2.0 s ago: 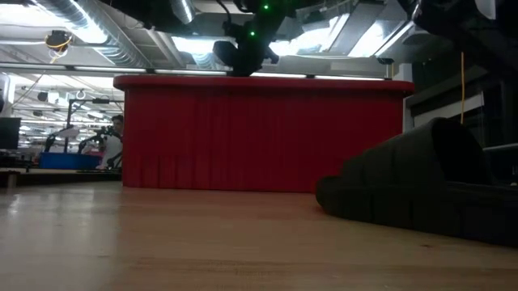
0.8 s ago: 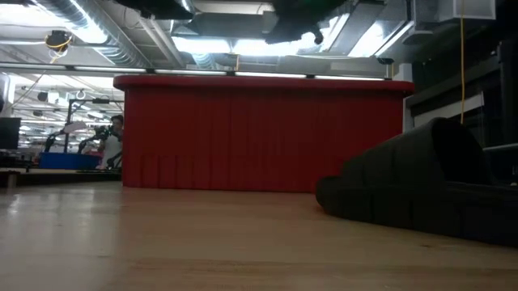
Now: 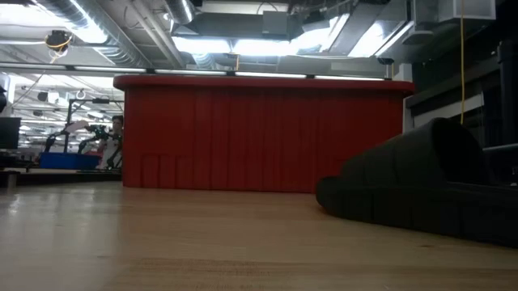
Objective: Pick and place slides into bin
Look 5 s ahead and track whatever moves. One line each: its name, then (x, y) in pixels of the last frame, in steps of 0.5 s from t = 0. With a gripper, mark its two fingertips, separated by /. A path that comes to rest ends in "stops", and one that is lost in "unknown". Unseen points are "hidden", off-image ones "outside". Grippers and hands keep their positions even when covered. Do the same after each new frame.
robot's right gripper: outside outside outside outside outside outside (481, 32)/(480, 33) (485, 43)/(480, 52) (493, 51)/(482, 67) (498, 52)/(474, 75) (484, 91)/(465, 108)

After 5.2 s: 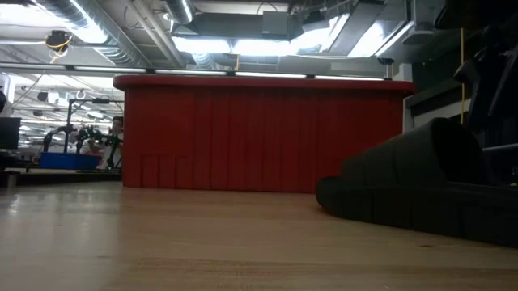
dark slide sandal: (437, 184) (437, 184) (437, 184) (426, 185) (404, 139) (364, 81) (298, 29) (299, 12) (298, 13) (291, 15) (287, 18)
robot's right gripper: (486, 99)/(464, 114) (485, 123)/(460, 134) (466, 127)/(448, 137) (430, 131)/(426, 136) (408, 113)/(408, 114) (337, 67)/(337, 68) outside outside outside outside outside

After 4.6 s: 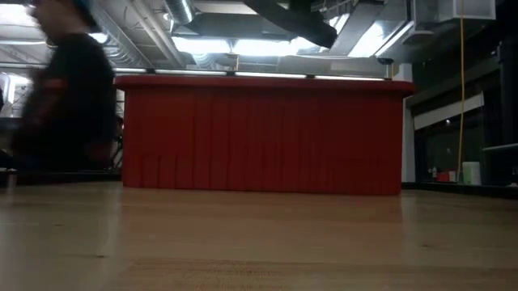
dark slide sandal: (289, 15) (287, 18) (284, 21) (282, 23) (274, 25) (267, 27) (261, 29) hidden (259, 11) (264, 37) (273, 70)
robot's left gripper: outside outside outside outside outside (258, 1)/(258, 2) (251, 3)/(251, 3) outside (246, 4)/(247, 4) (249, 34)/(249, 34) (259, 62)/(259, 62)
robot's right gripper: outside outside outside outside outside outside outside outside outside outside (256, 0)/(257, 0)

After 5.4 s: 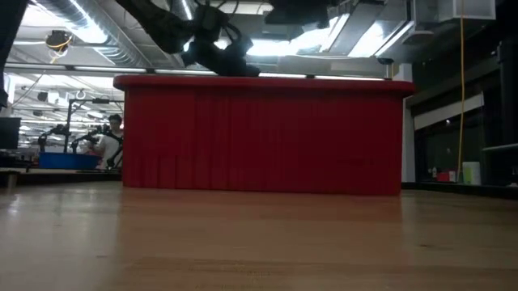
robot's left gripper: (260, 83)/(260, 83) (265, 109)/(265, 109) (268, 124)/(268, 124) (266, 136)/(266, 137) (264, 139)/(264, 139) (266, 146)/(266, 146) (265, 145)/(266, 146) (264, 144)/(268, 147) (264, 139)/(268, 141) (260, 73)/(262, 73) (252, 39)/(252, 39)
robot's right gripper: (263, 13)/(263, 13) (268, 25)/(268, 25) (268, 27)/(268, 27) (268, 28)/(268, 28) (268, 27)/(268, 28) (267, 26)/(268, 27) (267, 26)/(268, 27) (267, 26)/(268, 27) (268, 28)/(268, 28) (268, 28)/(268, 28) (257, 22)/(257, 22)

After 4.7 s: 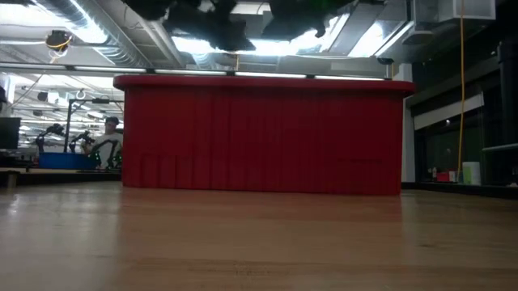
robot's left gripper: (256, 51)/(256, 51) (249, 25)/(249, 24) outside outside outside outside outside outside outside outside outside
robot's right gripper: (262, 25)/(263, 25) (255, 25)/(255, 25) outside outside outside outside outside outside outside outside outside

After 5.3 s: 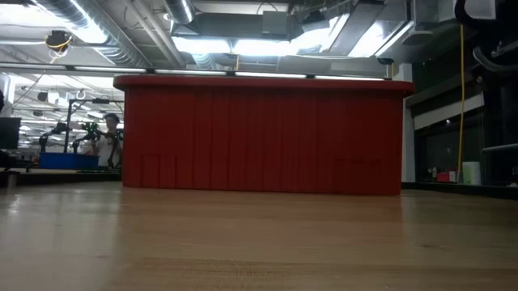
dark slide sandal: hidden hidden hidden (502, 129) (394, 59) (310, 15) (288, 8) (298, 27) (314, 49) (319, 76) hidden
robot's left gripper: outside outside outside outside outside outside outside outside (184, 7)/(184, 7) (197, 30)/(197, 30) (198, 40)/(198, 40)
robot's right gripper: outside outside outside outside (391, 45)/(393, 45) outside outside (305, 11)/(306, 10) (319, 32)/(320, 31) (329, 63)/(329, 63) (327, 103)/(327, 102)

